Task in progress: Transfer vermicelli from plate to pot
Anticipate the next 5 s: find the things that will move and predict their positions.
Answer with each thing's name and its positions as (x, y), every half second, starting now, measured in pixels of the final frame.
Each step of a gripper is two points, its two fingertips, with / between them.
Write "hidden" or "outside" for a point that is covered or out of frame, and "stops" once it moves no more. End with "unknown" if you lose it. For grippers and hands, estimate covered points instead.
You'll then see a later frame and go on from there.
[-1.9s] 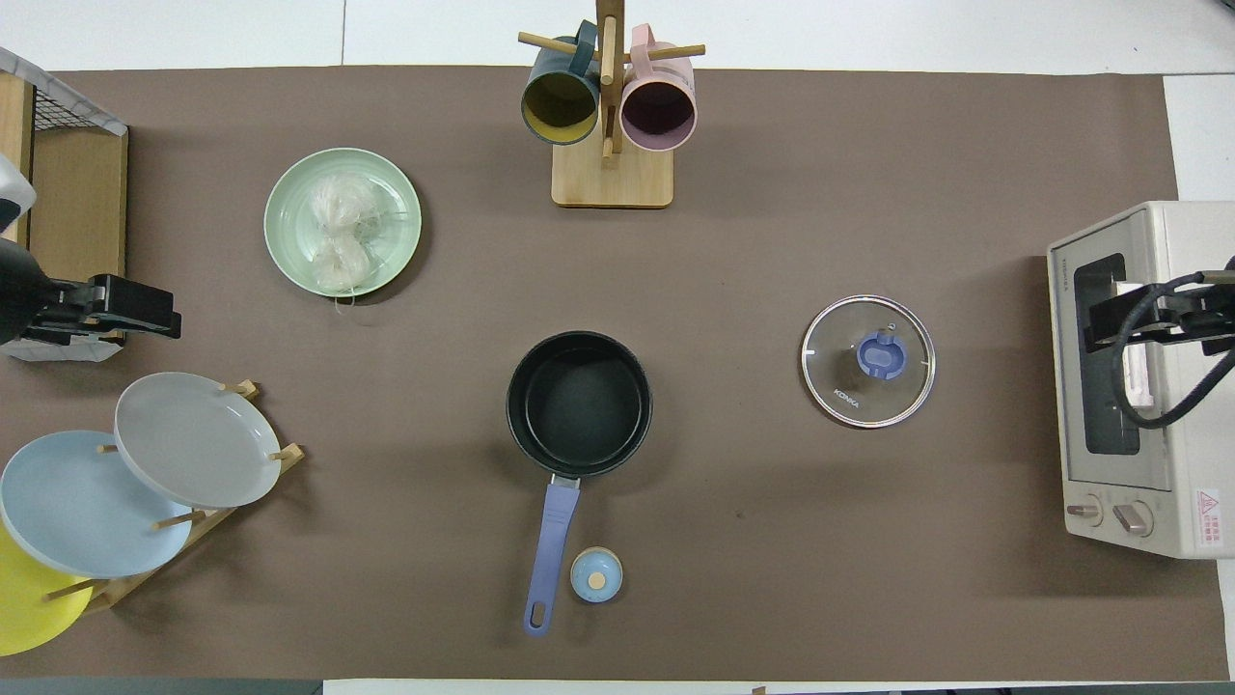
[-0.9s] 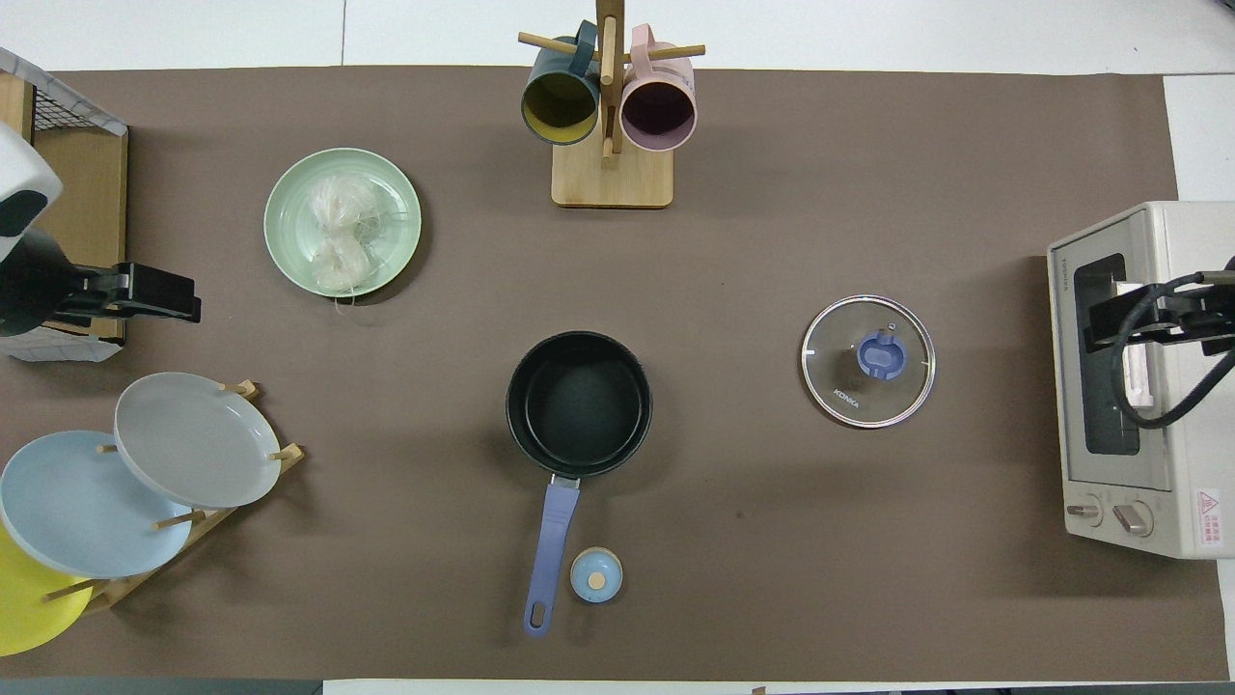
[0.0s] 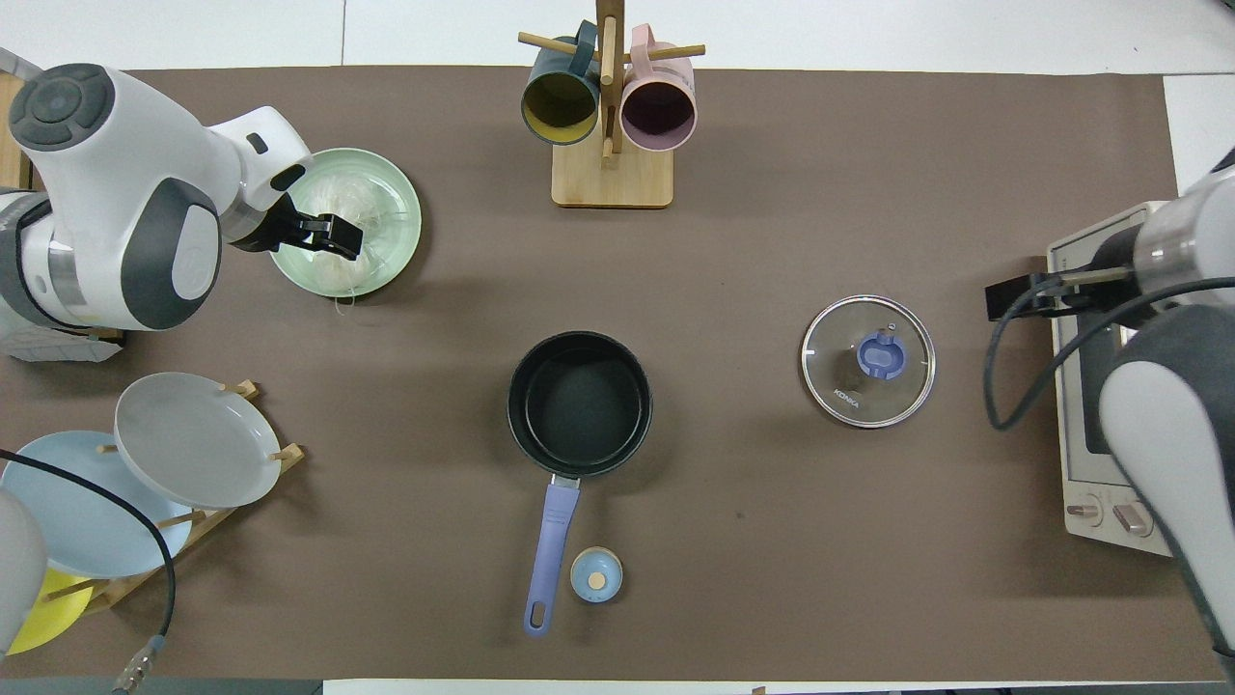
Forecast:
white vermicelli bundle: (342, 232) (342, 232) (342, 232) (333, 219) (353, 254) (555, 408) (577, 416) (576, 409) (575, 407) (575, 407) hidden
glass lid with blue knob: (868, 361) (868, 361) (868, 361) (868, 361) (868, 361) (868, 361) (868, 358) (867, 350) (831, 343) (762, 354) (614, 405)
robot's left gripper: (355, 241)/(285, 231) (363, 238)/(297, 225) (352, 235)/(317, 228) (333, 215)/(315, 215) (380, 272)/(359, 274) (581, 424)/(560, 425) (589, 417)/(571, 419) (587, 393)/(546, 395) (401, 299)/(315, 305) (267, 296)/(169, 301) (242, 303)/(140, 310)
robot's right gripper: (1020, 309)/(933, 318) (912, 321)/(840, 331) (906, 337)/(838, 351) (912, 340)/(845, 355) (912, 340)/(846, 356) (908, 347)/(852, 360) (900, 348)/(855, 358) (903, 329)/(857, 340) (877, 326)/(827, 340) (754, 355)/(698, 364) (620, 406)/(566, 413)

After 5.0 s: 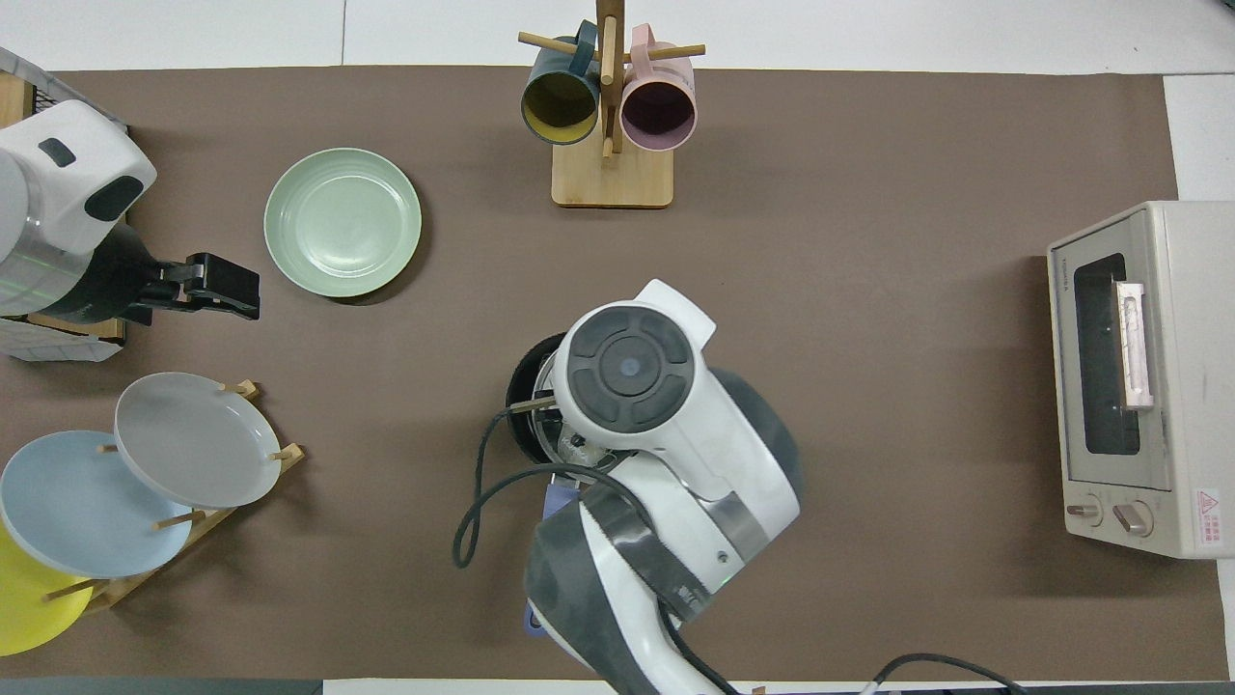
glass lid with blue knob: (606, 407) hidden hidden hidden (577, 402) stops
robot's left gripper: (240, 303)/(139, 309) (213, 311)/(107, 316) (219, 332)/(113, 337) stops
robot's right gripper: (615, 408)/(561, 415) (599, 406)/(546, 414) (605, 401)/(552, 409) (611, 393)/(558, 399) (606, 395)/(553, 399) (610, 397)/(552, 401) (645, 366)/(566, 374) (909, 307)/(812, 316) (1122, 319)/(1016, 330) (1134, 322)/(1031, 329) (1165, 319)/(1061, 322)

